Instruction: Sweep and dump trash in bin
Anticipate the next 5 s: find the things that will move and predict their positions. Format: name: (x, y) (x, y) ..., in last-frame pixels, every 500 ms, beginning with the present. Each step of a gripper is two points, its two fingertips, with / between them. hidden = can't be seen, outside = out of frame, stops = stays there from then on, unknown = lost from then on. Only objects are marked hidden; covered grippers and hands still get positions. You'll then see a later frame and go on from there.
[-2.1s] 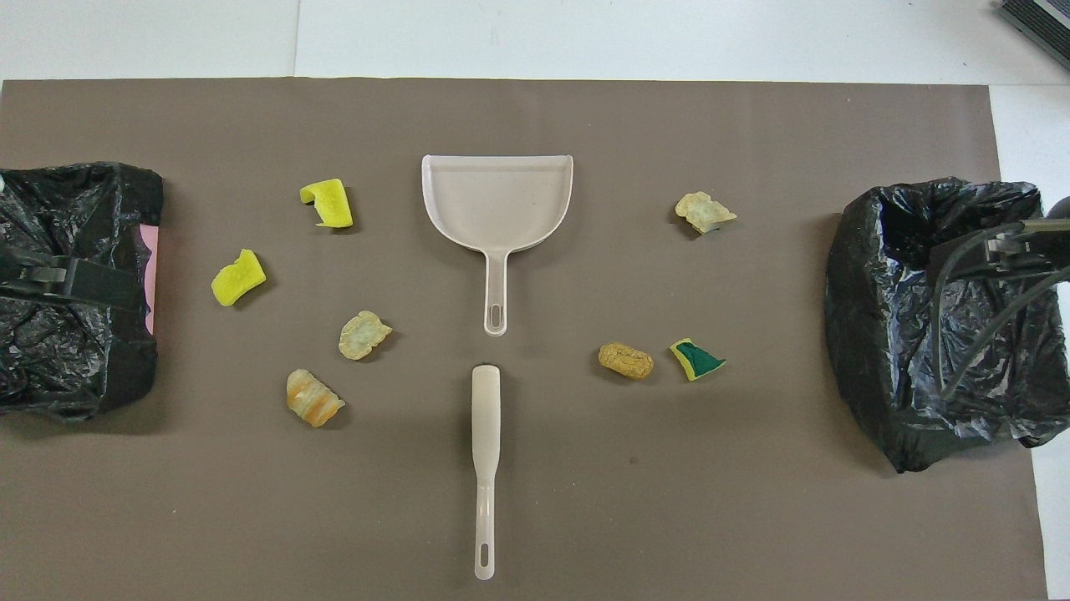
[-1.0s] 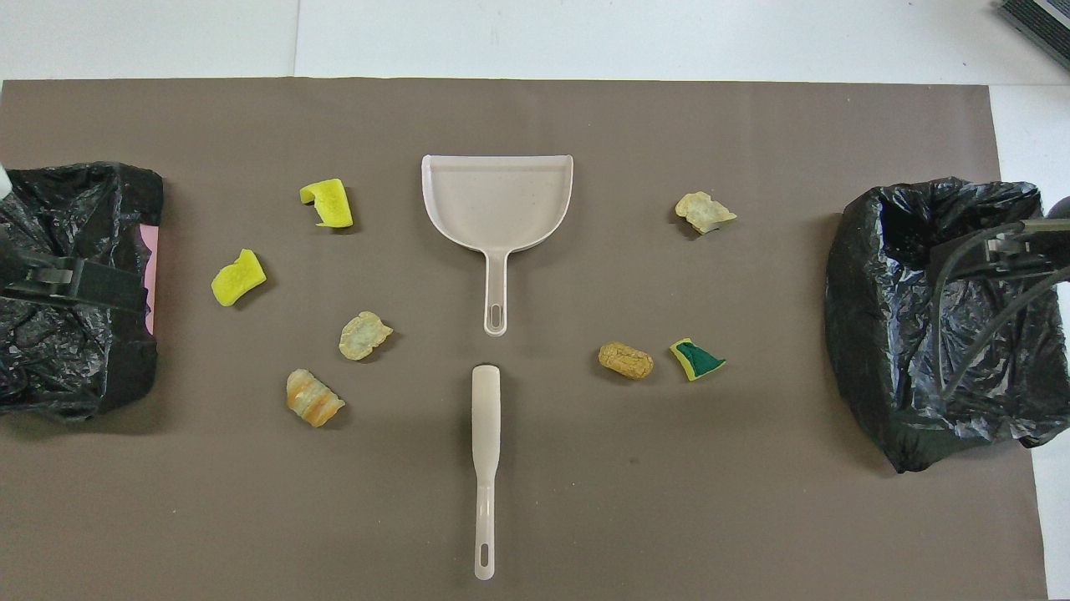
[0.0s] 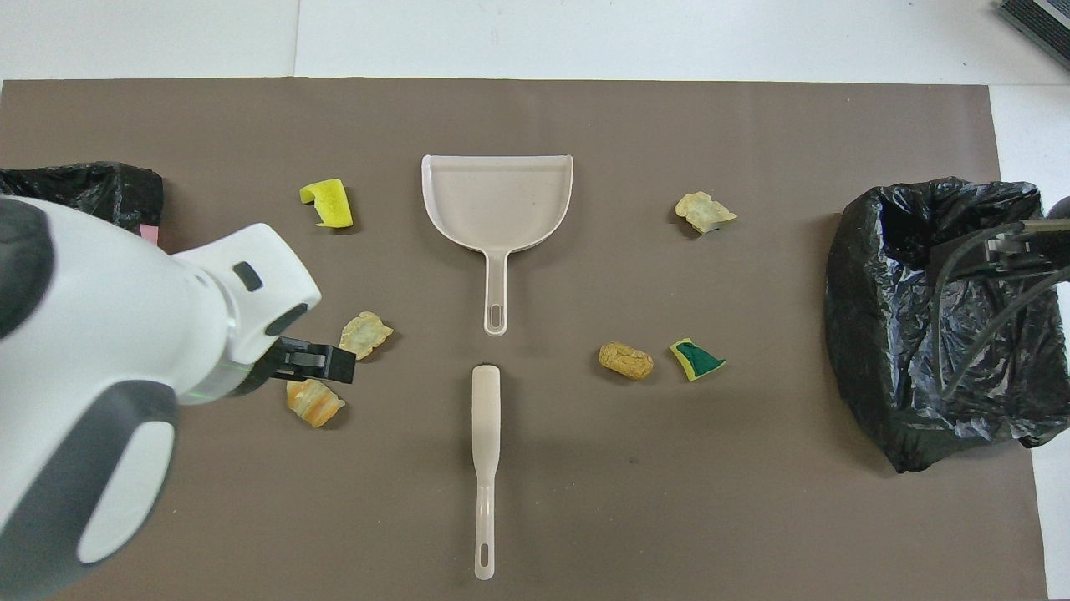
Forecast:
beige hand brush: (485, 466) (485, 466) (485, 466) (485, 466) (486, 470) (460, 457) (347, 362) (260, 265) (237, 209) (239, 185) (249, 205)
yellow sponge piece with notch: (329, 204) (329, 204) (329, 204) (329, 204) (329, 204) (329, 204) (329, 204) (329, 204) (329, 204) (329, 204) (333, 225)
robot's left gripper: (384, 393)/(301, 383) (475, 455)/(402, 444) (502, 496)/(438, 486) (507, 509)/(453, 502) (487, 512)/(470, 510) (451, 488)/(433, 487) (334, 407)/(315, 404) (226, 310)/(208, 302) (202, 231)/(188, 218) (205, 205)/(195, 190) (204, 224)/(199, 208)
robot's right gripper: (1028, 274)/(935, 274) (1028, 274)/(935, 274) (1030, 275)/(937, 274) (1031, 275)/(938, 274) (1016, 275)/(923, 276) (857, 249)/(776, 258) (686, 243)/(614, 247) (576, 266)/(511, 260) (529, 280)/(470, 274) (512, 275)/(487, 273) (516, 280)/(488, 279)

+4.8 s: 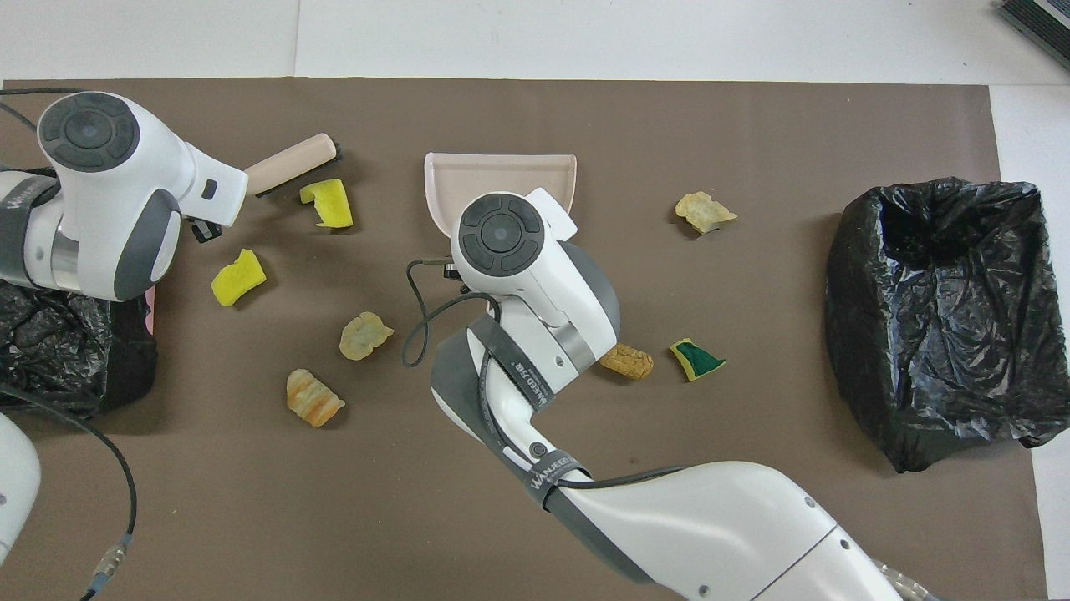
beige dustpan: (500, 210) (504, 205) (508, 196) (532, 211) (549, 267) (547, 319) (538, 354) (522, 356) stops
beige hand brush: (244, 182) (255, 234) (261, 274) (197, 288) (163, 325) (192, 347) (243, 352) (339, 365) (431, 399) (457, 427) (407, 440)
yellow sponge piece with notch: (329, 204) (339, 254) (347, 291) (348, 289) (348, 289) (348, 289) (350, 288) (417, 289) (495, 303) (526, 311) (535, 307)
yellow sponge piece: (237, 277) (237, 283) (237, 287) (236, 287) (236, 287) (255, 285) (290, 279) (376, 276) (461, 293) (494, 306) (502, 303)
pale crumpled scrap: (363, 336) (363, 336) (364, 337) (365, 338) (364, 337) (364, 337) (364, 337) (397, 333) (467, 354) (492, 369) (500, 365)
robot's left gripper: (205, 210)/(197, 194) (204, 252)/(199, 236) (209, 301)/(203, 285) (166, 318)/(153, 304) (147, 373)/(128, 369) (173, 394)/(153, 394) (245, 393)/(226, 392) (347, 406)/(329, 405) (439, 438)/(423, 436) (474, 464)/(457, 464) (418, 480)/(399, 485)
robot's right gripper: (510, 276)/(490, 275) (515, 286)/(495, 285) (517, 273)/(496, 273) (594, 267)/(572, 275) (647, 301)/(633, 319) (652, 327)/(645, 348) (628, 345)/(626, 366) (611, 344)/(610, 365) (608, 344)/(606, 365) (608, 344)/(606, 365) (622, 335)/(621, 356)

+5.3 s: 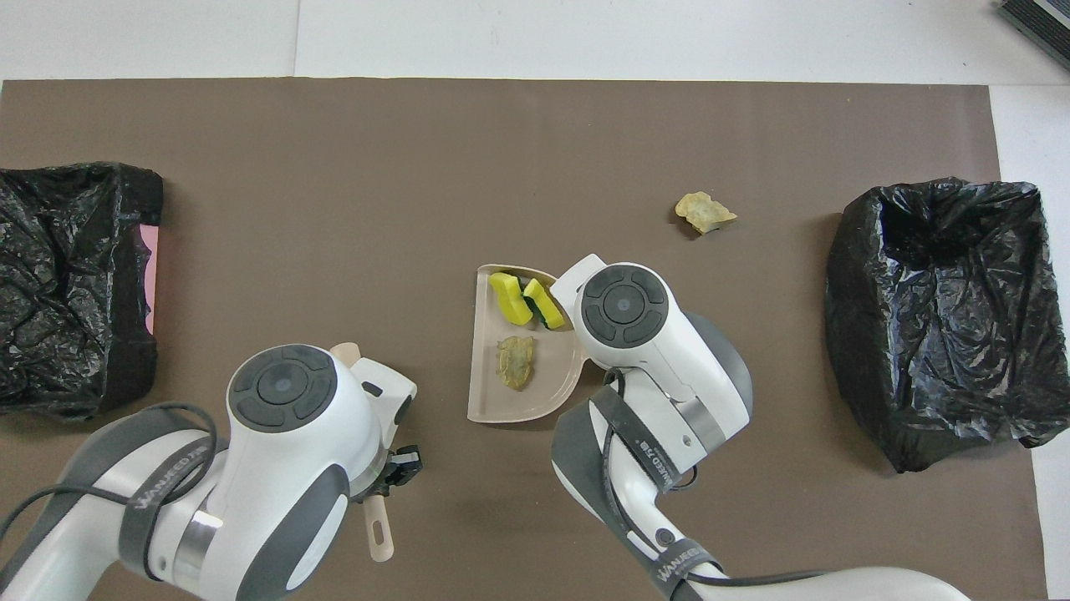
beige dustpan: (528, 346) (522, 354) (520, 363) (515, 373) (515, 376) (527, 370) (611, 320) (714, 304) (853, 301) (995, 316) (1053, 328)
beige hand brush: (361, 446) (301, 459) (313, 450) (398, 421) (469, 437) (472, 441) (466, 470) (491, 518) (499, 522) stops
yellow sponge piece with notch: (543, 302) (534, 310) (528, 319) (520, 328) (519, 333) (532, 326) (616, 275) (715, 257) (852, 256) (990, 268) (1036, 280)
yellow sponge piece: (510, 299) (500, 307) (494, 318) (487, 328) (487, 331) (499, 324) (577, 272) (673, 253) (807, 248) (943, 263) (988, 277)
pale crumpled scrap: (515, 361) (492, 370) (498, 381) (501, 390) (537, 395) (549, 390) (638, 340) (735, 324) (870, 324) (1006, 335) (1050, 343)
orange-striped bread piece: hidden (313, 397) (335, 390) (424, 373) (505, 389) (516, 383) (598, 335) (695, 319) (827, 316) (964, 328) (1007, 338)
robot's left gripper: (345, 488)/(325, 495) (319, 494)/(301, 504) (353, 455)/(336, 461) (425, 461)/(408, 463) (484, 476)/(466, 477) (476, 481)/(458, 483) (479, 509)/(461, 511) (503, 568)/(485, 570) (512, 565)/(494, 567) (531, 563)/(478, 568) (505, 469)/(437, 467)
robot's right gripper: (619, 336)/(618, 357) (613, 339)/(614, 359) (612, 343)/(613, 364) (605, 349)/(606, 369) (604, 357)/(605, 378) (638, 332)/(638, 353) (711, 292)/(714, 314) (842, 271)/(845, 294) (1018, 275)/(1022, 298) outside outside

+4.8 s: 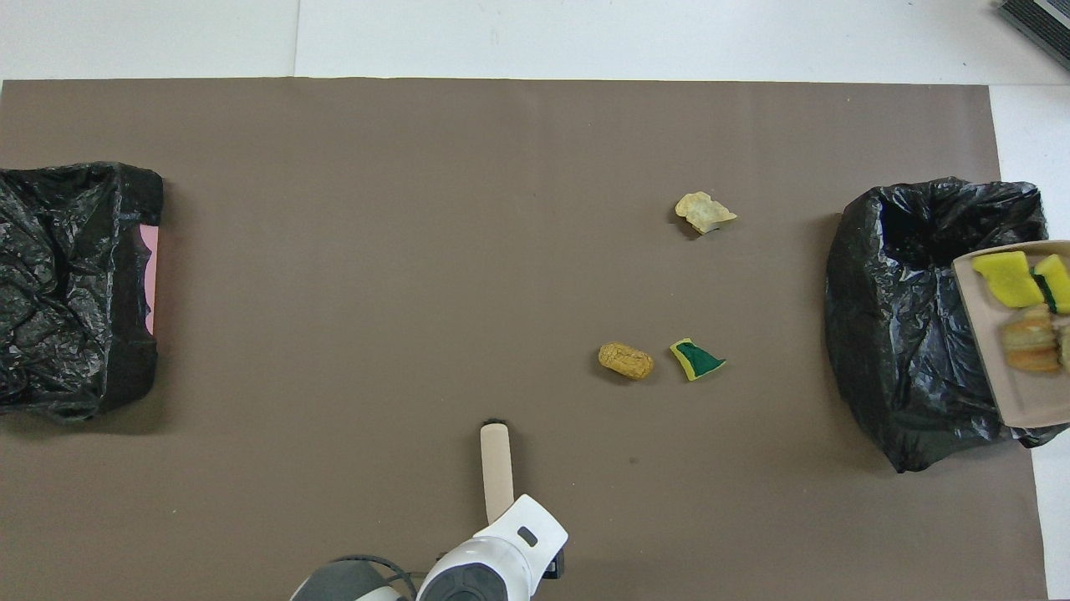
beige dustpan: (1062, 331) (1041, 324) (1046, 330) (1053, 337) (978, 326) (801, 297) (680, 263) (618, 229) (547, 241) (511, 246) (505, 245)
yellow sponge piece with notch: (1055, 282) (1011, 277) (1006, 285) (1002, 293) hidden hidden (1001, 285) stops
yellow sponge piece: (1008, 279) (961, 276) (954, 267) (948, 258) hidden hidden (948, 257) stops
pale crumpled scrap: (1067, 346) (1029, 339) (1014, 341) (999, 344) hidden hidden (998, 344) stops
orange-striped bread piece: (1030, 341) (978, 334) (967, 337) (957, 340) hidden hidden (956, 341) stops
robot's left gripper: (532, 530)/(466, 530) (447, 368)/(375, 365) (283, 269)/(200, 261) (152, 279)/(53, 265) (137, 288)/(35, 274) (115, 285)/(12, 274) (106, 286)/(2, 276) (99, 288)/outside (96, 291)/outside (96, 293)/outside (116, 290)/(14, 279)
robot's right gripper: outside outside outside outside outside (923, 283)/(922, 307) (766, 301)/(754, 320) (675, 303)/(655, 312) (565, 318)/(544, 319) (519, 311)/(486, 310) (531, 331)/(466, 330)

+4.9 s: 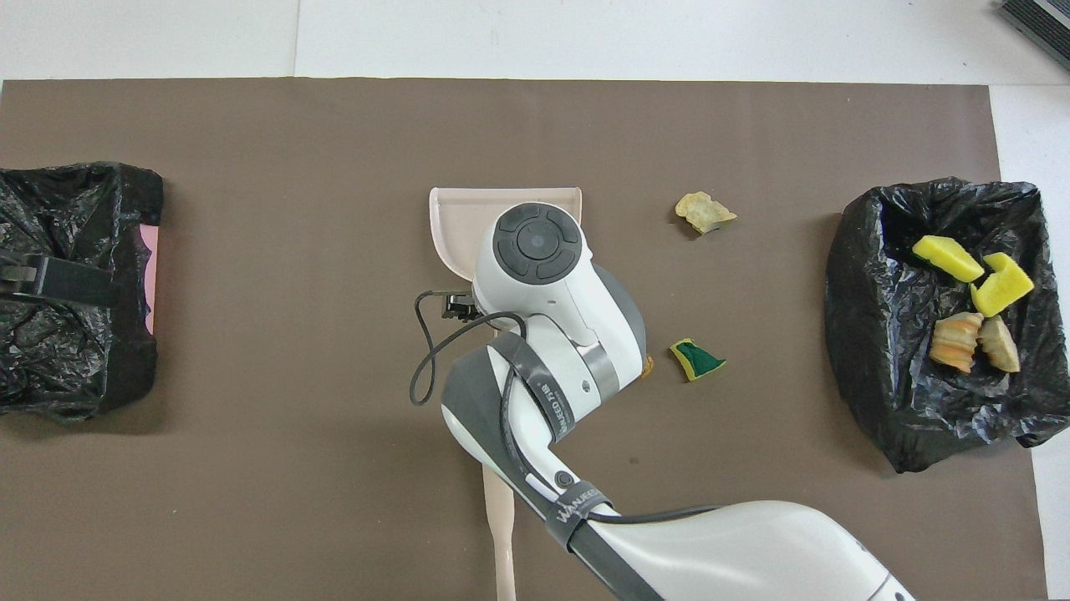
beige dustpan: (505, 245) (505, 245) (505, 245) (505, 245) (505, 245) (505, 245) (505, 242) (495, 245) (489, 296) (502, 337) (518, 357)
beige hand brush: (500, 519) (500, 519) (500, 519) (500, 519) (500, 519) (502, 515) (527, 490) (635, 426) (722, 388) (745, 396) (686, 411)
brown cork-like nugget: (625, 361) (625, 361) (625, 361) (625, 361) (625, 361) (625, 361) (625, 361) (625, 361) (625, 361) (625, 361) (599, 360)
green and yellow sponge piece: (695, 359) (695, 359) (695, 359) (695, 359) (695, 359) (695, 359) (695, 359) (695, 359) (695, 359) (693, 359) (651, 358)
robot's left gripper: (105, 293)/(2, 284) (219, 277)/(127, 262) (389, 282)/(310, 272) (499, 308)/(430, 302) (521, 324)/(459, 320) (521, 330)/(474, 327) (505, 325)/(485, 322) (455, 324)/(437, 313) (408, 342)/(397, 323) (402, 375)/(396, 355) (422, 394)/(417, 373)
robot's right gripper: (534, 314)/(471, 312) (534, 407)/(467, 410) (552, 514)/(486, 519) (553, 566)/(490, 570) (533, 568)/(500, 570) (519, 563)/(501, 565) (546, 530)/(528, 529) (636, 474)/(617, 470) (729, 424)/(710, 421) (762, 450)/(744, 447) (689, 456)/(672, 453)

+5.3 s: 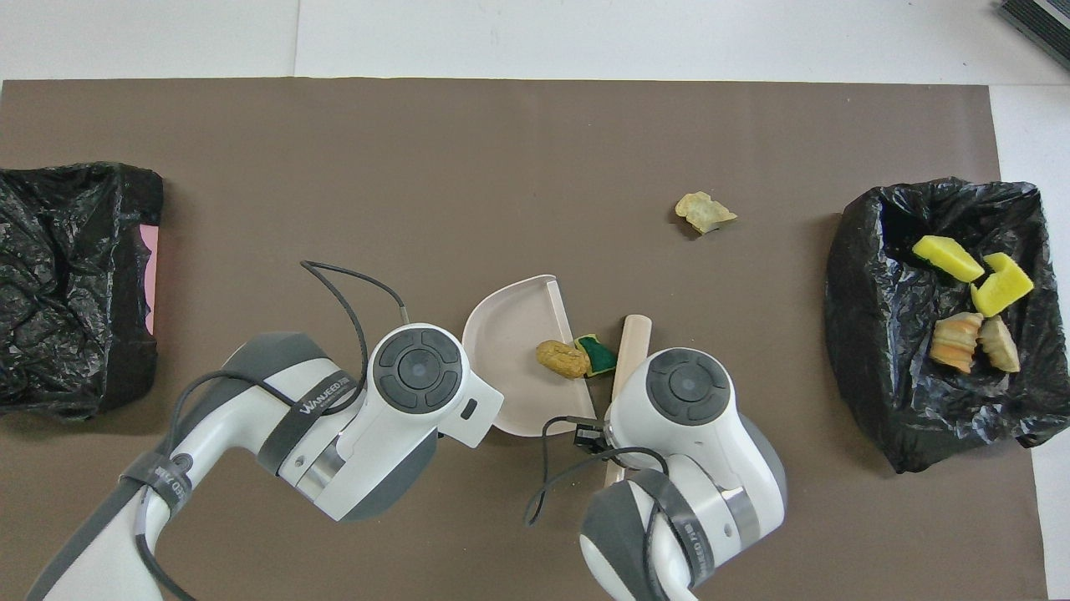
beige dustpan: (520, 361) (518, 362) (517, 350) (510, 338) (507, 334) (507, 334) (507, 334) (507, 334) (504, 335) (490, 334) (463, 327)
beige hand brush: (625, 411) (578, 403) (655, 356) (735, 293) (747, 262) (699, 270) (624, 313) (595, 344) (594, 356) (619, 353) (659, 344)
brown cork-like nugget: (562, 359) (516, 367) (512, 355) (505, 341) (502, 336) (502, 336) (497, 338) (482, 347) (476, 350) (458, 348) (428, 337)
green and yellow sponge piece: (597, 356) (538, 354) (538, 342) (532, 326) (528, 319) (528, 319) (523, 321) (508, 330) (505, 339) (490, 343) (461, 337)
pale crumpled scrap: (704, 212) (704, 212) (704, 212) (704, 212) (690, 216) (649, 238) (575, 289) (544, 313) (533, 326) (516, 336) (487, 332)
robot's left gripper: (422, 395)/(417, 374) (421, 395)/(417, 375) (424, 392)/(418, 372) (419, 385)/(410, 367) (419, 385)/(410, 367) (419, 385)/(410, 367) (419, 385)/(410, 367) (419, 385)/(410, 367) (416, 384)/(407, 365) (401, 376)/(395, 356) (328, 343)/(325, 322)
robot's right gripper: (627, 453)/(610, 450) (586, 447)/(568, 445) (675, 397)/(656, 397) (770, 321)/(752, 325) (796, 275)/(779, 281) (726, 299)/(711, 307) (641, 355)/(627, 364) (639, 366)/(624, 374) (605, 411)/(590, 418) (663, 381)/(647, 386) (684, 390)/(666, 394)

